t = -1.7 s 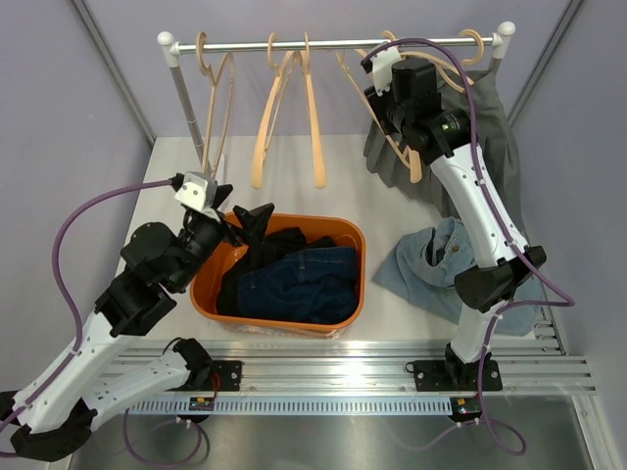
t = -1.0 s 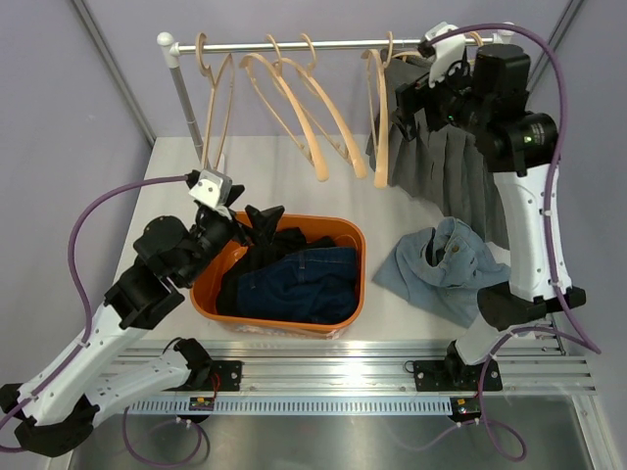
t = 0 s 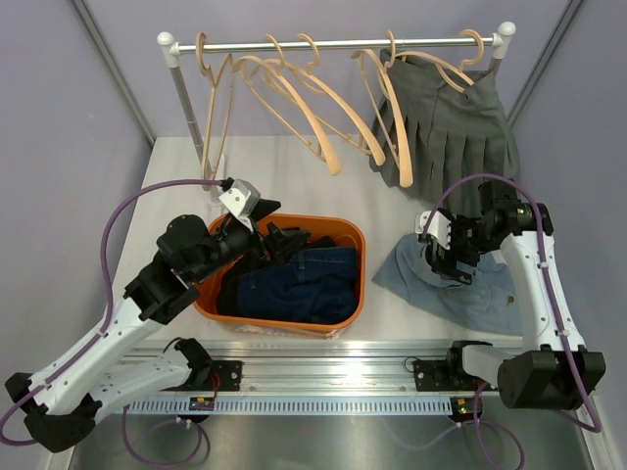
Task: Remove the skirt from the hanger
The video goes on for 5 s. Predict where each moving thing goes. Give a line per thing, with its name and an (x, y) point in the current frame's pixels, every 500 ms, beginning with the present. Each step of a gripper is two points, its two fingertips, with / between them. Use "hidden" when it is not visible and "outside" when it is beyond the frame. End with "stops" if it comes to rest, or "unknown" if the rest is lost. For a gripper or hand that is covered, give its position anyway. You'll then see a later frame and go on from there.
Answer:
light blue denim skirt: (453, 277) (453, 277) (453, 277) (453, 279) (453, 279) (430, 256) (401, 256) (400, 236) (353, 237) (304, 239) (282, 251)
beige hanger: (315, 101) (318, 106) (315, 108) (315, 109) (306, 110) (305, 110) (304, 109) (303, 107) (302, 104) stops
beige hanger: (285, 105) (286, 108) (283, 109) (278, 110) (275, 110) (272, 108) (271, 106) stops
robot's left gripper: (281, 205)/(310, 231) (293, 214)/(318, 239) (296, 217)/(320, 242) (299, 216)/(323, 241) (304, 218)/(327, 244) (329, 228)/(346, 264) (365, 202)/(382, 246) (405, 204)/(418, 249) (400, 213)/(402, 219) (299, 204)/(302, 209) (266, 240)/(269, 244)
robot's right gripper: (442, 277)/(444, 242) (449, 283)/(449, 277) (445, 248)/(445, 248) (433, 285)/(455, 263) (442, 281)/(453, 272) (435, 227)/(435, 227) (414, 202)/(414, 202) (403, 155)/(403, 155) (406, 164)/(406, 150) (409, 192)/(428, 144) (416, 193)/(441, 155)

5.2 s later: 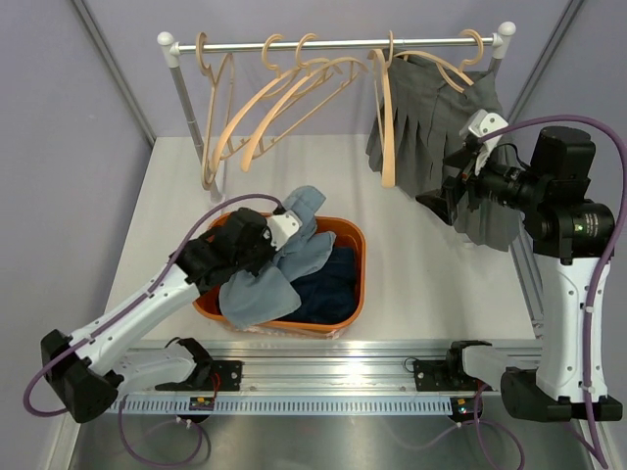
light blue denim skirt: (276, 259) (264, 262) (258, 261) stops
grey pleated skirt: (448, 147) (448, 147) (448, 147) (448, 147) (447, 147) (445, 146) (441, 146) (443, 144) (449, 136) (455, 190) (459, 253)
beige hanger: (451, 80) (451, 80) (451, 80) (451, 80) (451, 80) (450, 80) (450, 80) (455, 77) (464, 68) (457, 122) (444, 194)
robot's left gripper: (263, 251)/(266, 254) (238, 252)/(255, 274) (227, 218)/(258, 243) (237, 218)/(269, 244) (252, 210)/(283, 237) (264, 206)/(294, 232) (270, 201)/(299, 228) (273, 198)/(302, 225) (283, 193)/(310, 219) (312, 179)/(337, 201) (346, 209)/(370, 230)
robot's right gripper: (418, 195)/(443, 161) (426, 191)/(454, 159) (456, 114)/(498, 95) (454, 92)/(489, 74) (454, 94)/(487, 74) (453, 105)/(481, 87) (456, 105)/(463, 100) (466, 103)/(471, 101) (474, 94)/(479, 92) (474, 150)/(480, 147) (472, 230)/(476, 226)

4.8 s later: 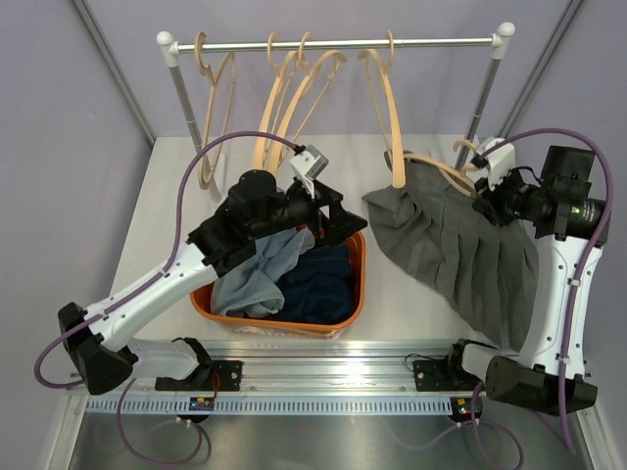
grey pleated skirt: (460, 247) (457, 266) (457, 268) (456, 269) (455, 269) (455, 273) (457, 277) (458, 275) stops
beige hanger: (447, 182) (438, 220) (435, 229) (435, 230) (434, 231) (431, 226) (427, 220) (425, 221) (423, 221) stops
robot's left gripper: (343, 197)/(366, 220) (348, 220)/(372, 235) (342, 211)/(366, 212) (351, 215)/(368, 214) (361, 204)/(367, 203) (357, 204)/(357, 204) (347, 213)/(353, 213) (333, 211)/(348, 219) (349, 212)/(361, 240) (366, 205)/(375, 231) (370, 213)/(373, 221)
robot's right gripper: (475, 205)/(479, 200) (472, 239)/(475, 233) (473, 247)/(476, 240) (471, 247)/(474, 241) (471, 248)/(474, 241) (467, 245)/(471, 239) (464, 243)/(467, 237) (466, 249)/(470, 244) (461, 244)/(464, 237) (456, 226)/(458, 219) (454, 224)/(455, 217)

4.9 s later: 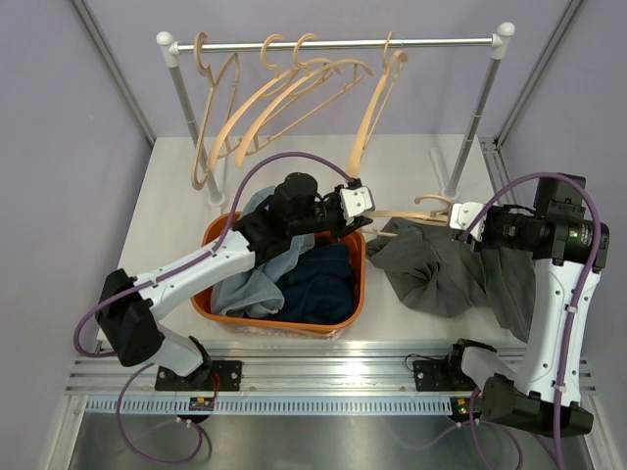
grey pleated skirt: (460, 271) (459, 274) (458, 271) (458, 276) (452, 270) (440, 268) stops
beige hanger: (419, 221) (418, 219) (418, 216) (408, 225) (383, 221) (361, 210) (355, 211) (371, 213) (394, 214) (417, 215) (441, 215)
robot's left gripper: (370, 213)/(373, 221) (359, 208)/(362, 216) (368, 202)/(374, 225) (366, 220)/(367, 226) (338, 222)/(340, 228) (309, 216)/(311, 221) (293, 212)/(296, 217) (321, 206)/(322, 212) (332, 199)/(333, 204) (316, 162)/(336, 203) (261, 158)/(297, 192)
robot's right gripper: (454, 224)/(455, 217) (443, 227)/(445, 221) (438, 224)/(439, 217) (437, 231)/(438, 224) (433, 231)/(440, 212) (443, 224)/(456, 200) (447, 196)/(465, 158) (402, 222)/(407, 178) (405, 214)/(405, 208) (419, 225)/(420, 221) (451, 230)/(454, 228)

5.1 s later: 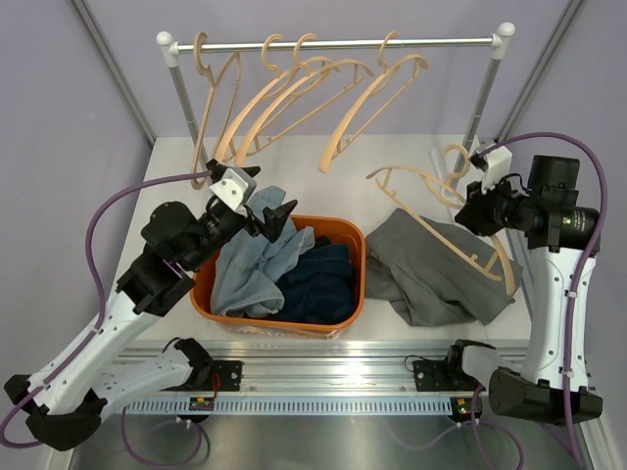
grey pleated skirt: (439, 269) (439, 269) (439, 269) (439, 269) (439, 269) (439, 269) (439, 269) (439, 269) (437, 267) (413, 236) (389, 204)
beige hanger: (449, 215) (463, 140) (465, 91) (448, 103) (449, 105) (434, 101) stops
beige hanger: (374, 100) (374, 101) (374, 102) (373, 106) (388, 107) (384, 108) (381, 105) (377, 102) stops
beige hanger: (270, 101) (270, 101) (270, 101) (270, 101) (270, 101) (270, 101) (273, 104) (277, 107) stops
robot's left gripper: (261, 169)/(296, 200) (264, 190)/(297, 213) (265, 193)/(298, 214) (276, 200)/(306, 222) (310, 216)/(335, 239) (371, 233)/(386, 267) (413, 253)/(411, 290) (410, 263)/(407, 294) (412, 278)/(412, 279) (420, 226)/(420, 227) (367, 125)/(367, 126)
robot's right gripper: (457, 217)/(461, 215) (471, 141)/(476, 140) (468, 96)/(473, 95) (445, 109)/(451, 107) (430, 133)/(465, 112) (452, 189)/(483, 167) (447, 205)/(477, 182) (448, 200)/(477, 179) (447, 197)/(476, 176) (462, 178)/(499, 160) (464, 170)/(499, 156)

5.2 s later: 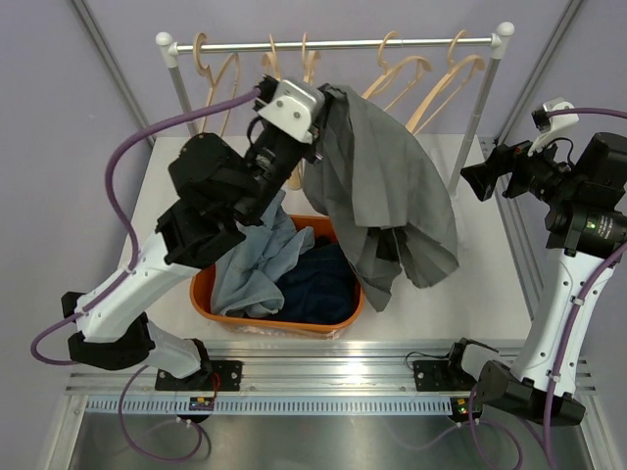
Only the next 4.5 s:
grey pleated skirt: (380, 193) (314, 171) (248, 149) (271, 199) (296, 249) (300, 260) (293, 262) stops
beige hanger: (437, 100) (438, 101) (439, 102) (437, 103) (435, 104) (441, 103) (447, 101) stops
beige hanger: (373, 100) (374, 101) (375, 102) (380, 105) (385, 107) (387, 107) (389, 106) stops
beige hanger: (306, 110) (305, 108) (304, 106) (305, 108) (306, 109) (312, 108) (317, 105) stops
robot's left gripper: (332, 88)/(333, 89) (257, 41)/(258, 41) (151, 19)/(152, 19) (226, 95)/(227, 95) (281, 198)/(281, 198) (284, 246)/(285, 246) (273, 257)/(285, 260) (265, 218)/(291, 230) (269, 174)/(297, 191) (247, 153)/(283, 162)
robot's right gripper: (464, 170)/(499, 156) (463, 167)/(498, 153) (462, 166)/(496, 153) (462, 167)/(495, 153) (458, 173)/(490, 159) (452, 189)/(482, 171) (450, 191)/(480, 173) (450, 191)/(480, 174) (477, 173)/(515, 173) (500, 169)/(541, 180)

